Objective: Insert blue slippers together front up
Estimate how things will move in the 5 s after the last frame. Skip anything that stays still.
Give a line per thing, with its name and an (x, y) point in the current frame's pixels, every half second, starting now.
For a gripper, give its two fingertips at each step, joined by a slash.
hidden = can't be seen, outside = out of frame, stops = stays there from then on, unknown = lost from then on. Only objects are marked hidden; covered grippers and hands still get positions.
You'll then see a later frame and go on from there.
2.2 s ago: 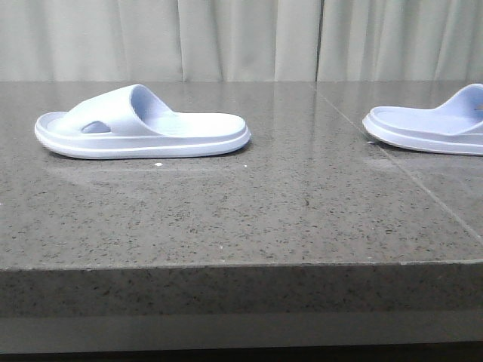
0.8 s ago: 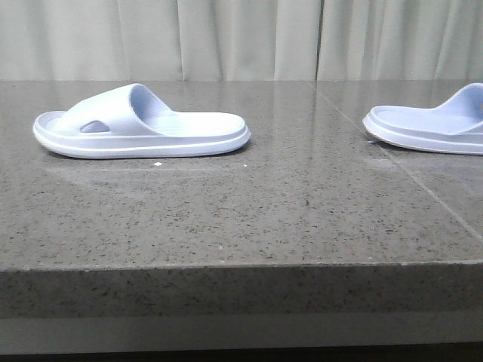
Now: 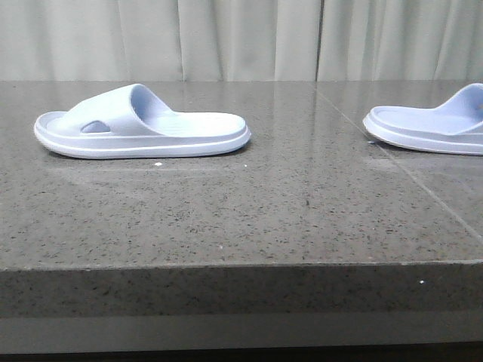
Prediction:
light blue slipper: (140, 128) (140, 128) (140, 128) (140, 128) (140, 128) (141, 128) (145, 128) (147, 128) (143, 125) (116, 110) (119, 112)
robot's left gripper: outside outside outside outside (3, 109)/(49, 91) (39, 134)/(70, 119) (60, 136)/(85, 120) (79, 136)/(85, 132) (78, 112)/(82, 108) (32, 54)/(36, 50) (36, 56)/(39, 51)

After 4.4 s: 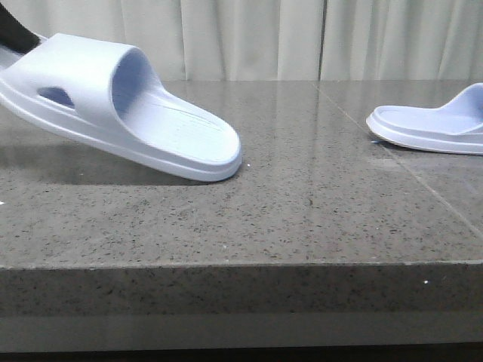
light blue slipper: (115, 110) (118, 112) (121, 114) (121, 114) (121, 114) (121, 114) (121, 114) (124, 107) (130, 92) (157, 55) (169, 66)
light blue slipper: (462, 127) (462, 127) (462, 127) (462, 127) (461, 127) (460, 127) (458, 123) (438, 76) (405, 11) (360, 1) (328, 20)
robot's left gripper: (31, 52)/(35, 48) (36, 56)/(39, 51) (36, 56)/(39, 51) (36, 56)/(39, 51) (36, 55)/(39, 51) (36, 55)/(39, 51) (36, 55)/(39, 51) (36, 55)/(39, 50) (42, 44)/(45, 39) (70, 15)/(73, 10) (93, 15)/(96, 10)

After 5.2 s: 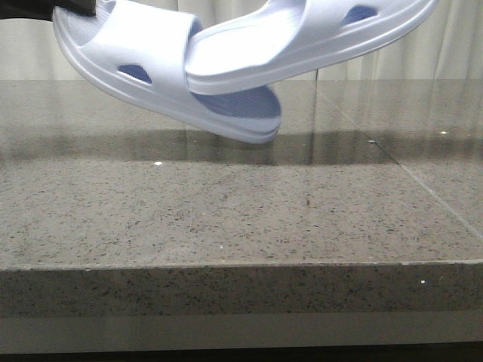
light blue slipper: (165, 75) (177, 60) (166, 100) (165, 103) (178, 99) (181, 100) (184, 102) (192, 102) (228, 106) (264, 115) (266, 128)
light blue slipper: (311, 32) (290, 21) (245, 76) (235, 83) (263, 73) (265, 78) (267, 83) (273, 83) (309, 83) (345, 87) (336, 88)
robot's left gripper: (91, 15)/(94, 10) (96, 11)/(99, 6) (98, 56)/(101, 51) (95, 63)/(99, 58) (103, 61)/(106, 56) (107, 59)/(110, 54) (107, 59)/(110, 54) (107, 59)/(110, 54) (150, 71)/(153, 67) (186, 100)/(188, 95) (171, 111)/(189, 82)
robot's right gripper: outside outside/(390, 5) (323, 66)/(328, 73) (312, 77)/(317, 84) (304, 72)/(331, 104) (373, 36)/(409, 70) (460, 4)/outside (480, 5)/outside stops

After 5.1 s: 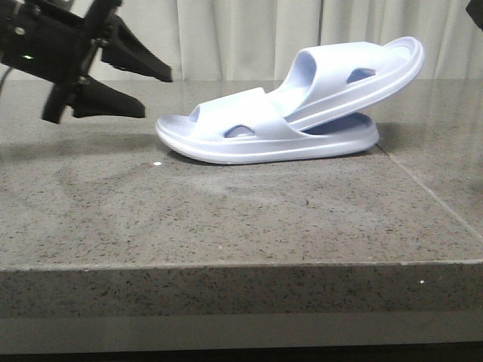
robot's left gripper: (159, 112)/(177, 83) (9, 40)/(45, 26) outside outside outside outside outside outside outside outside outside
robot's right gripper: (480, 4)/outside (480, 4)/outside (479, 7)/outside outside outside stops

